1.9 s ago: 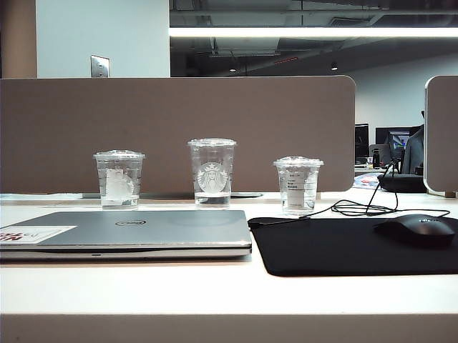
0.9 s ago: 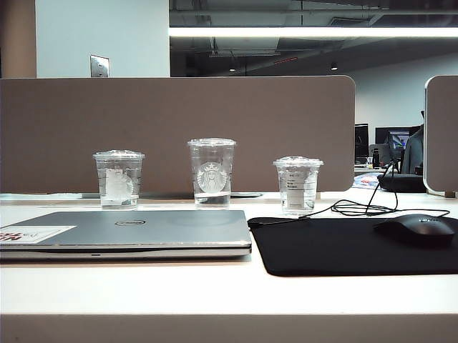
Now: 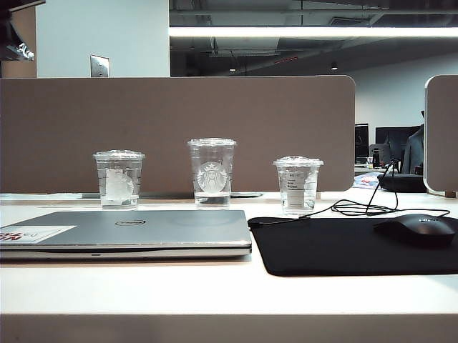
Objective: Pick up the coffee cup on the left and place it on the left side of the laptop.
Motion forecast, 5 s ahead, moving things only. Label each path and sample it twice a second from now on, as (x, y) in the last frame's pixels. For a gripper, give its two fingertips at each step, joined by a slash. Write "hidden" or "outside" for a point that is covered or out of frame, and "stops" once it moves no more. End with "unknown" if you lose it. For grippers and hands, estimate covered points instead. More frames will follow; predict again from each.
small clear lidded coffee cup: (119, 179) (119, 179) (119, 179) (119, 179) (119, 179) (119, 179) (119, 179) (123, 179) (126, 178) (128, 173) (131, 161)
robot's left gripper: (26, 48)/(28, 48) (58, 95)/(60, 94) (75, 155)/(123, 144) (89, 159)/(136, 151) (97, 179)/(142, 172) (100, 188)/(144, 182) (91, 190)/(135, 185) (104, 184)/(145, 180) (110, 185)/(150, 181) (115, 185)/(147, 182) (126, 184)/(144, 183)

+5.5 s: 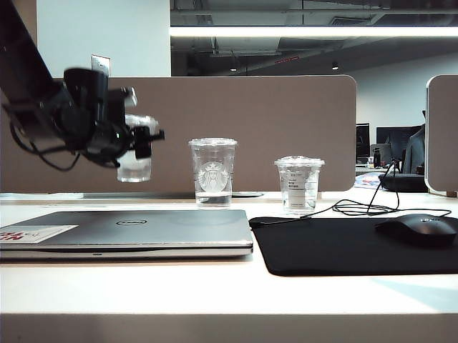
small clear lidded coffee cup: (135, 148) (112, 124) (38, 128) (8, 156) (2, 184) stops
robot's left gripper: (130, 149)/(148, 147) (109, 126)/(129, 124) (27, 127)/(52, 125) outside/(16, 157) outside/(13, 190) outside/(26, 190) outside/(3, 186) outside outside outside outside

